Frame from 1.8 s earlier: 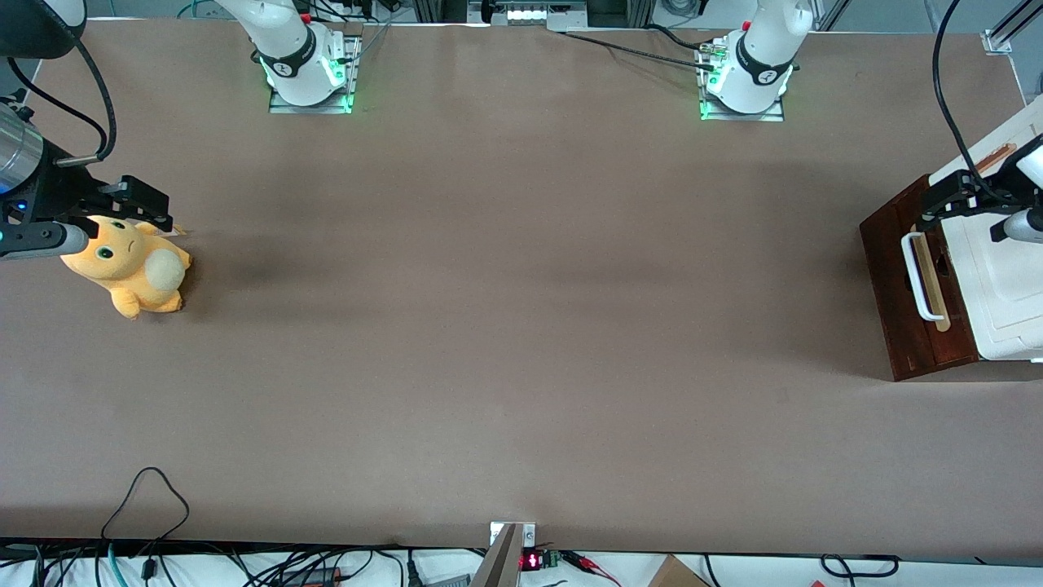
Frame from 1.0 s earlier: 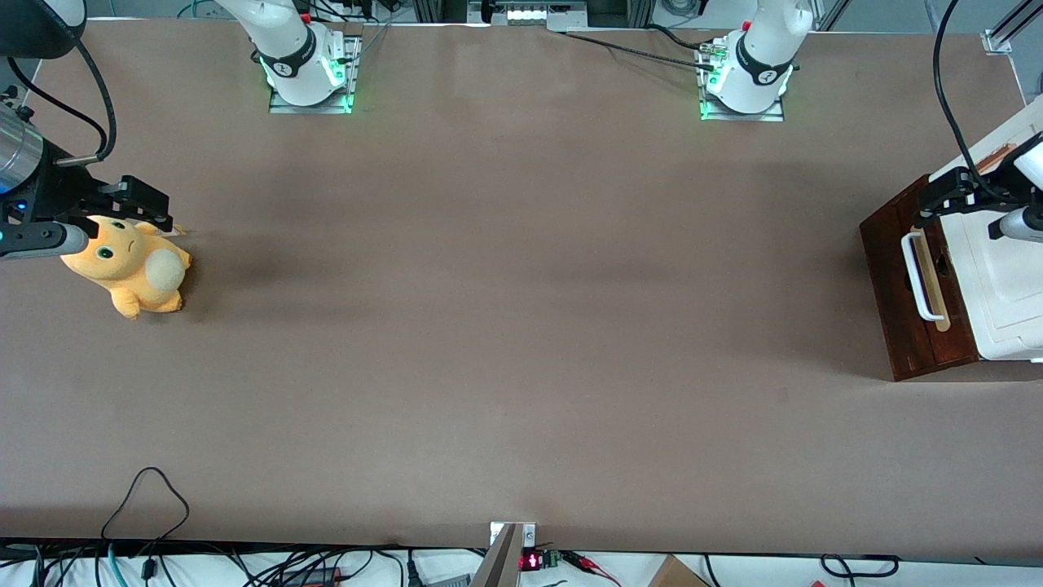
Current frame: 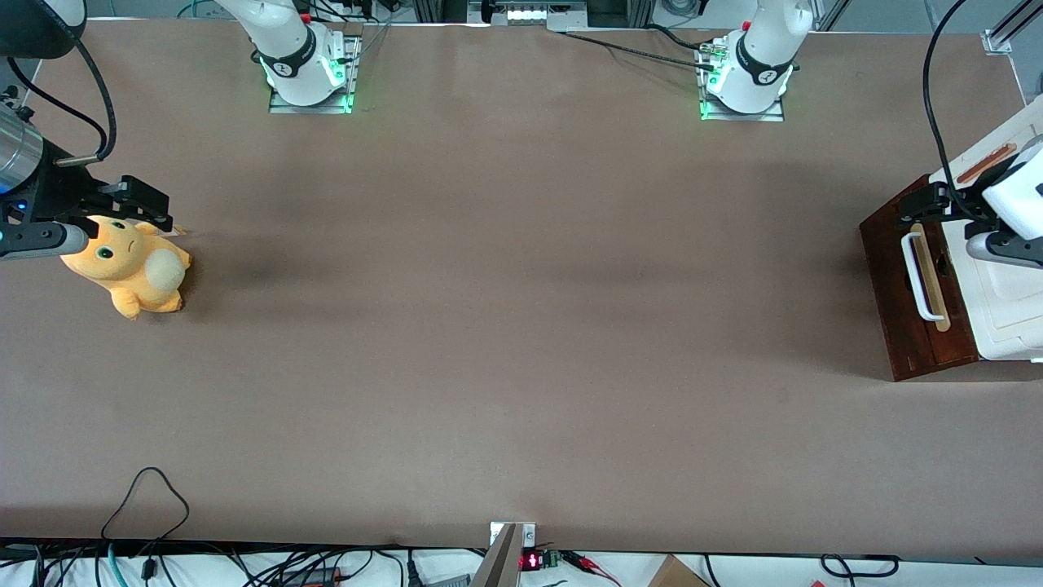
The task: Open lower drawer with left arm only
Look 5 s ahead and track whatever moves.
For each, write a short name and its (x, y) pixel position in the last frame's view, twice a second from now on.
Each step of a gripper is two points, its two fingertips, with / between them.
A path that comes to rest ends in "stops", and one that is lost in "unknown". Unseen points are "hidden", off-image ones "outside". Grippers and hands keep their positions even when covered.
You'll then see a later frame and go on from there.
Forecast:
gripper: (900, 224)/(965, 233) (903, 239)/(981, 242) (883, 265)/(949, 253) (864, 262)/(907, 248) (883, 274)/(919, 262) (891, 282)/(923, 270) (906, 282)/(933, 270) (912, 278)/(930, 269) (921, 278)/(937, 270) stops

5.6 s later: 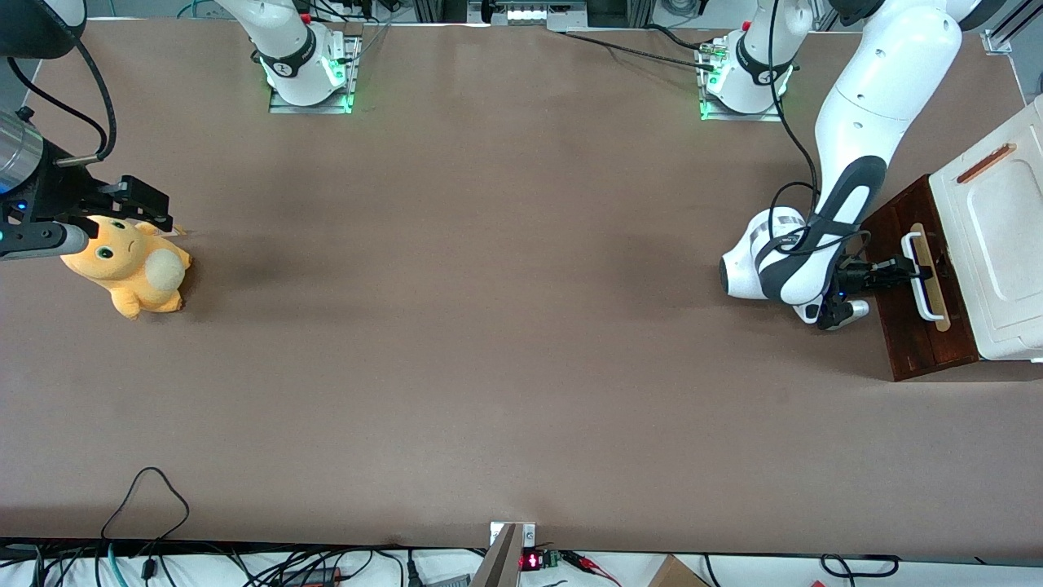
dark wooden drawer with white handle: (976, 276) (955, 276) (933, 276) (922, 276) (917, 277) stops
gripper: (927, 275)/(933, 272) (921, 275)/(927, 272) (887, 279)/(892, 276) (863, 279)/(868, 275) (850, 287)/(871, 272) (810, 289)/(849, 270) (813, 270)/(875, 256) (844, 242)/(908, 239) (856, 230)/(923, 233) stops

